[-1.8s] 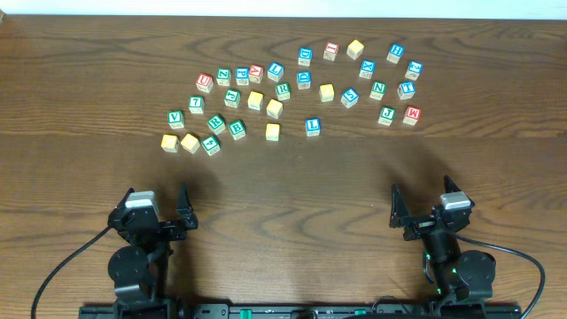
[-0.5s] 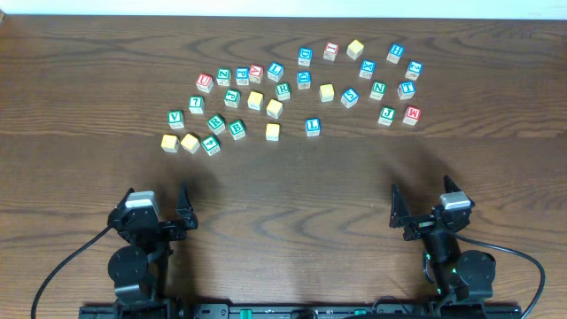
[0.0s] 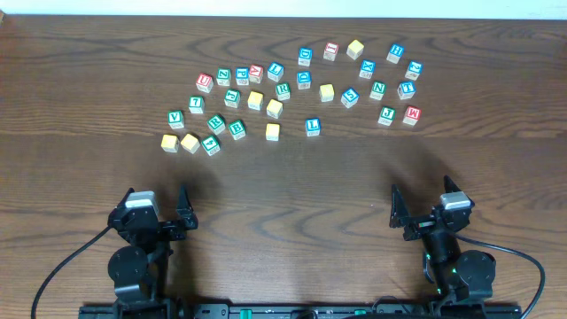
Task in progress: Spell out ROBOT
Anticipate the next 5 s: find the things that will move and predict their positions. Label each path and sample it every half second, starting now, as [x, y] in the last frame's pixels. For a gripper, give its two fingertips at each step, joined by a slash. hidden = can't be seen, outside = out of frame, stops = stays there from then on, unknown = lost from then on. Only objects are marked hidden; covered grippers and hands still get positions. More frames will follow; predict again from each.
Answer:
robot's left gripper: [135, 190]/[183, 184] [135, 190]/[183, 184] [135, 190]/[183, 184] [135, 190]/[183, 184] [135, 190]/[183, 184] [135, 190]/[183, 184] [135, 190]/[183, 184] [135, 189]/[183, 184] [135, 189]/[183, 184] [129, 181]/[179, 175] [126, 147]/[177, 143]

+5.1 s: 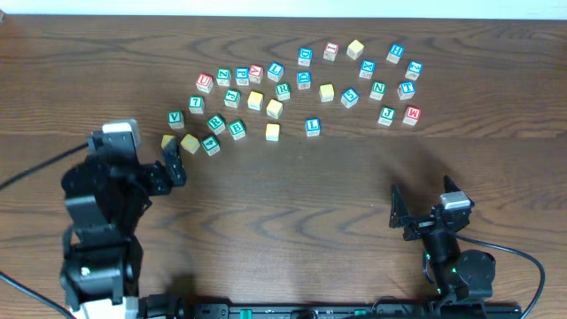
robot's left gripper: [125, 142]/[176, 138] [124, 132]/[176, 130] [126, 135]/[178, 133] [122, 122]/[174, 118] [126, 117]/[175, 109] [118, 101]/[169, 88] [134, 91]/[186, 80] [163, 103]/[203, 89] [191, 115]/[220, 100] [197, 115]/[222, 101] [198, 121]/[220, 107]
robot's right gripper: [394, 185]/[441, 177] [394, 185]/[441, 177] [396, 182]/[444, 174] [397, 179]/[447, 169] [397, 144]/[449, 127] [394, 106]/[443, 88] [388, 88]/[434, 71] [381, 92]/[425, 77] [382, 93]/[422, 81] stops

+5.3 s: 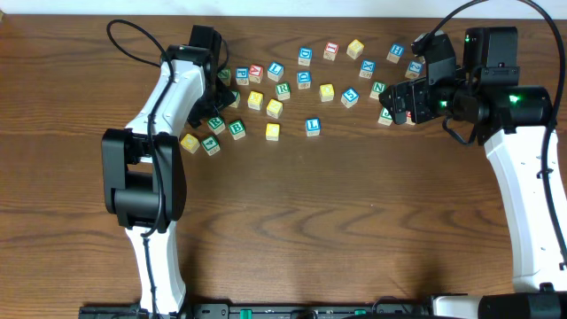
green letter R block: [216, 124] [216, 124] [216, 124] [218, 124] [212, 117] [208, 113] [230, 136] [248, 156] [255, 160] [260, 163] [260, 163]
robot's left gripper: [198, 120]/[221, 105] [200, 127]/[221, 112] [206, 129]/[224, 118] [211, 125]/[221, 119] [210, 120]/[219, 115] [199, 113]/[211, 110] [234, 149]/[245, 149] [245, 152]/[256, 153] [251, 157]/[261, 158] [255, 161]/[266, 163] [249, 160]/[271, 164]

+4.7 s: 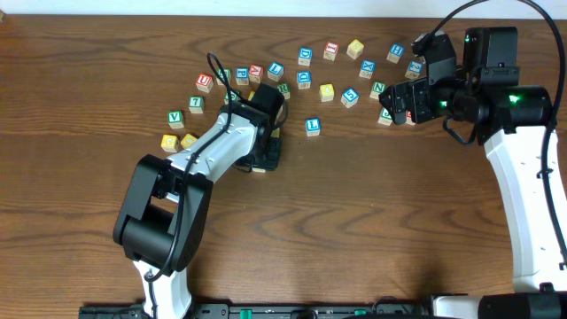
robot's left gripper: [252, 160]/[270, 163] [244, 142]/[268, 144] [195, 78]/[224, 73] [204, 92]/[228, 84] [215, 101]/[237, 93] [181, 83]/[207, 77] [151, 76]/[186, 66] stops
robot's right gripper: [381, 97]/[423, 84] [380, 97]/[423, 83] [380, 97]/[423, 83] [380, 97]/[423, 83] [381, 96]/[423, 85] [383, 79]/[430, 78] [337, 55]/[373, 50] [311, 84]/[332, 79] [316, 83]/[338, 80] [314, 88]/[335, 86] [316, 89]/[331, 88]

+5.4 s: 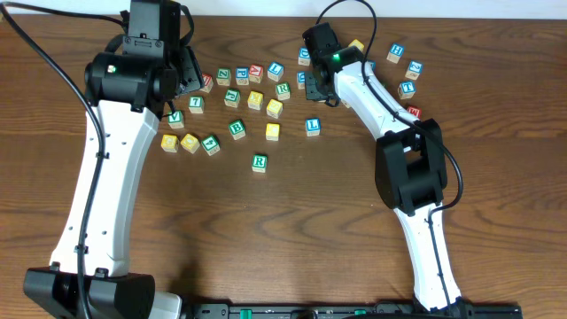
yellow letter O block: [324, 94] [320, 101] [316, 108] [295, 132] [280, 153] [278, 160] stops
robot's left gripper: [150, 80]/[186, 70] [150, 80]/[186, 70] [150, 77]/[186, 67] [131, 72]/[166, 59] stops
robot's right gripper: [319, 90]/[329, 89] [323, 85]/[331, 85] [319, 96]/[327, 95] [285, 134]/[293, 132] [276, 149]/[284, 146] [272, 158]/[280, 155] [269, 159]/[283, 155] [272, 159]/[282, 156] [277, 153]/[289, 150] [290, 160]/[295, 159] [287, 162]/[293, 161]

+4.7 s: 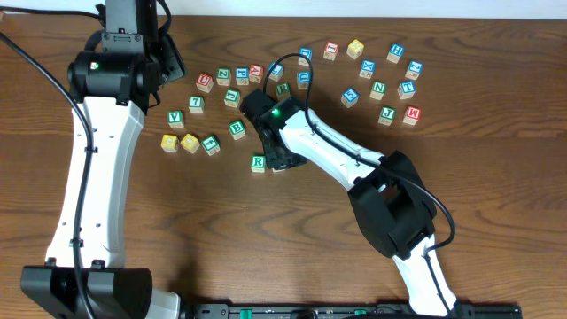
robot's left gripper: [132, 71]/[167, 58] [132, 71]/[167, 58] [132, 71]/[167, 58] [133, 74]/[167, 60] [133, 76]/[167, 62] [101, 79]/[134, 62] [93, 91]/[126, 73] [87, 94]/[120, 75] stops
robot's right gripper: [289, 160]/[295, 159] [284, 165]/[289, 164] [281, 157]/[290, 155] [273, 112]/[309, 108] [268, 103]/[302, 99] [241, 94]/[273, 82] [212, 107]/[241, 91] [218, 116]/[245, 101] [221, 119]/[245, 107] [227, 125]/[245, 115] [231, 128]/[241, 123]

